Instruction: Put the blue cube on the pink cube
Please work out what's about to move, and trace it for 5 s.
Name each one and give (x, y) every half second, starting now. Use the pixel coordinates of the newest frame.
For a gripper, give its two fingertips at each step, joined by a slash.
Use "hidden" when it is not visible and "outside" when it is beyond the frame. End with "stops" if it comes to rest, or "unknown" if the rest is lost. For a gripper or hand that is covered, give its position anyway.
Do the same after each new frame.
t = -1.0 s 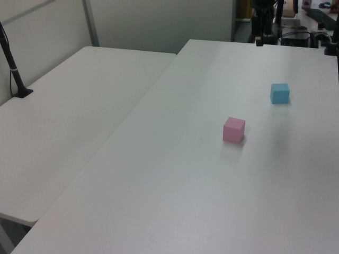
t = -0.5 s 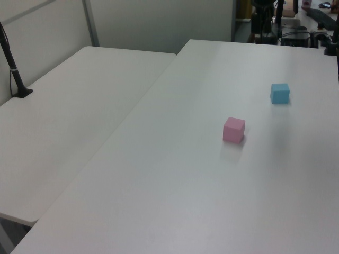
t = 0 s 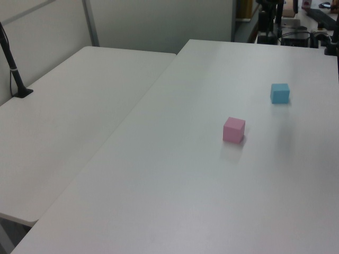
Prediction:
blue cube: (280, 94) (280, 94) (280, 94) (280, 94) (278, 85) (260, 84) (243, 103) (234, 114) (235, 116) (236, 119) (236, 119)
gripper: (270, 32)/(264, 42) (285, 46)/(285, 55) (287, 65)/(290, 76) (279, 82)/(283, 94) (278, 86)/(280, 93) (259, 78)/(258, 85) (243, 99)/(242, 109) (235, 111)/(233, 120) (237, 113)/(234, 122) (240, 107)/(234, 121) (262, 56)/(253, 68)

